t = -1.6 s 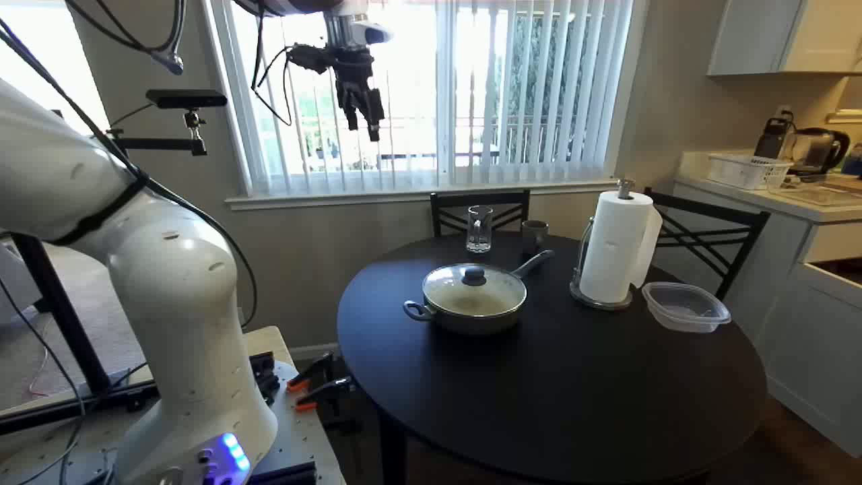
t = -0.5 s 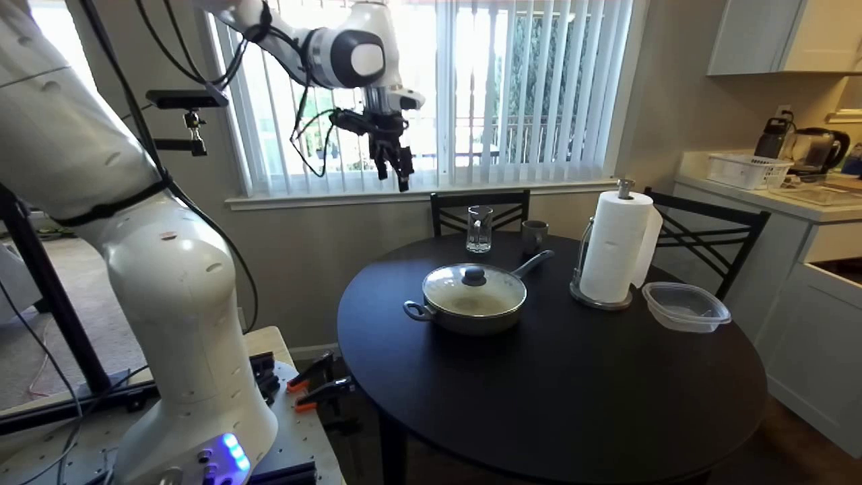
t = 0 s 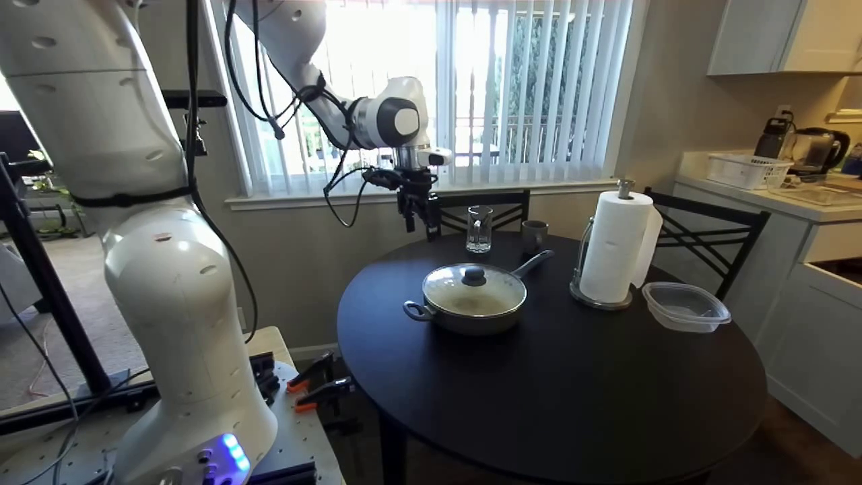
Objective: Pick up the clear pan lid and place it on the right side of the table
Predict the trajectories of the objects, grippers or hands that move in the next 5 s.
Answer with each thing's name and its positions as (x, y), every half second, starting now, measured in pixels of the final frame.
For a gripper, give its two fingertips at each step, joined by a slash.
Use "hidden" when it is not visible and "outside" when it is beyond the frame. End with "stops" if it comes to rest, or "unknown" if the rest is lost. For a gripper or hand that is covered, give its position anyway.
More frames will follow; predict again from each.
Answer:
gripper: (431, 241)/(413, 232) (451, 256)/(435, 246) (473, 271)/(459, 258) (471, 276)/(460, 261) (474, 281)/(465, 266) (473, 284)/(463, 268) (474, 280)/(465, 265) (477, 283)/(469, 271) (479, 282)/(473, 272) (482, 279)/(476, 269) (503, 245)/(497, 236)

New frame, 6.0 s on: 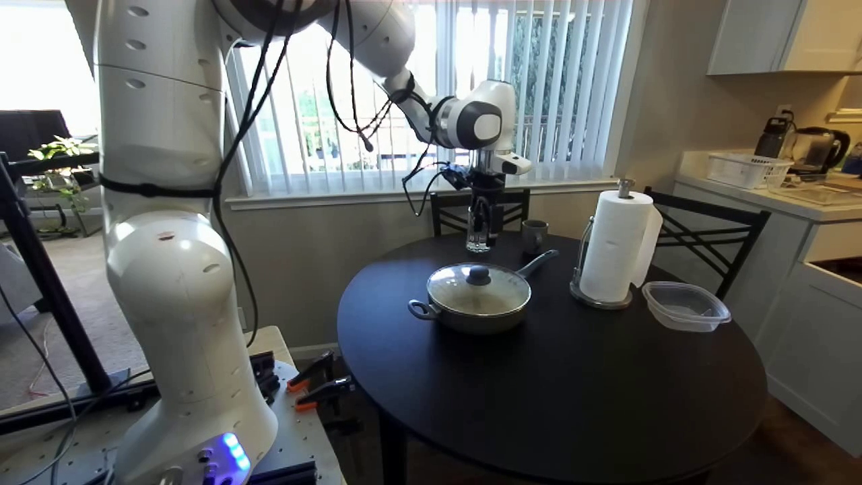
clear glass pan lid: (478, 288) (478, 288) (478, 288) (479, 288) (481, 288) (481, 288) (481, 288) (483, 285) (493, 282) (510, 286) (526, 320)
gripper: (490, 246)/(479, 233) (473, 276)/(462, 263) (480, 280)/(470, 265) (476, 285)/(468, 272) (477, 282)/(472, 273) (480, 283)/(472, 269) (483, 282)/(477, 271) (483, 281)/(478, 271) (495, 264)/(490, 255) (510, 270)/(505, 260) (537, 309)/(535, 297)

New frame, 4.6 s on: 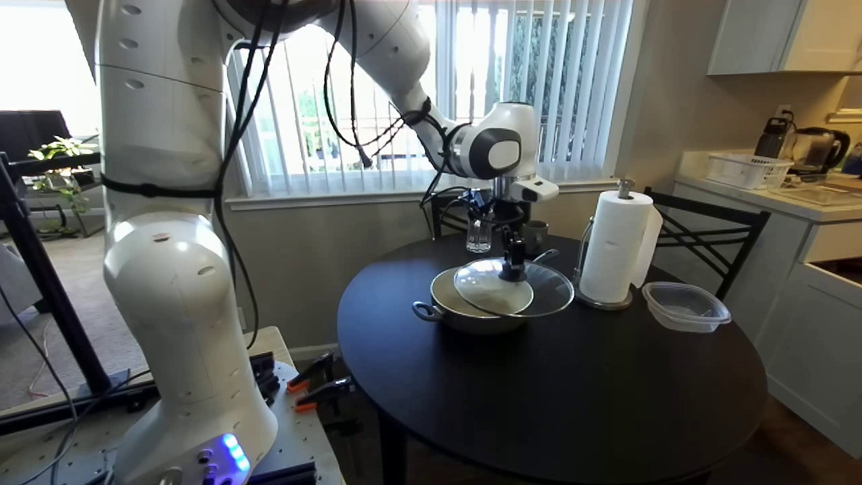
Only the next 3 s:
clear glass pan lid: (513, 287) (529, 329) (544, 370) (521, 378) (517, 369) (515, 384) (515, 384)
gripper: (514, 276)/(509, 266) (541, 318)/(539, 305) (542, 356)/(541, 342) (520, 365)/(519, 353) (515, 355)/(516, 346) (511, 353)/(512, 342) (510, 349)/(511, 334)

